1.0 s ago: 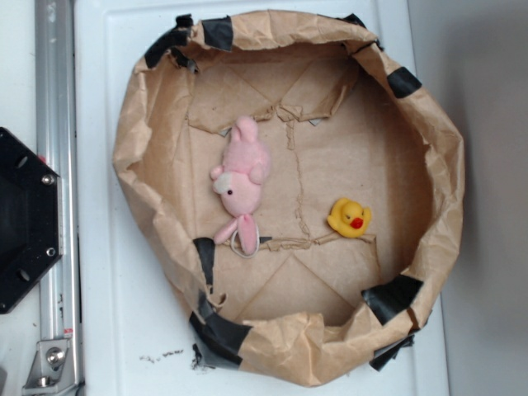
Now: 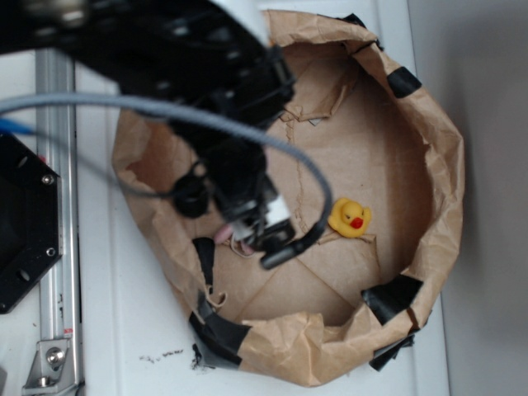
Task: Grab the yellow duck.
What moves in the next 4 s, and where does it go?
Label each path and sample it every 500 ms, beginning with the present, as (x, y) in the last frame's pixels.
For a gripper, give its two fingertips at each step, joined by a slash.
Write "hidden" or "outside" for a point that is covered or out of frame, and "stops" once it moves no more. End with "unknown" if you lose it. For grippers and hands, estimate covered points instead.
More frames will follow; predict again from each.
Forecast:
yellow rubber duck: (350, 218) (350, 218) (350, 219) (350, 220) (349, 230) (337, 248) (328, 255) (328, 233) (332, 183)
black robot gripper: (216, 183)/(272, 158) (277, 166)/(334, 147) (296, 172)/(354, 154) (315, 179)/(374, 160) (323, 202)/(376, 193) (317, 242)/(359, 248) (312, 251)/(347, 247) (312, 231)/(346, 224) (317, 185)/(351, 173)

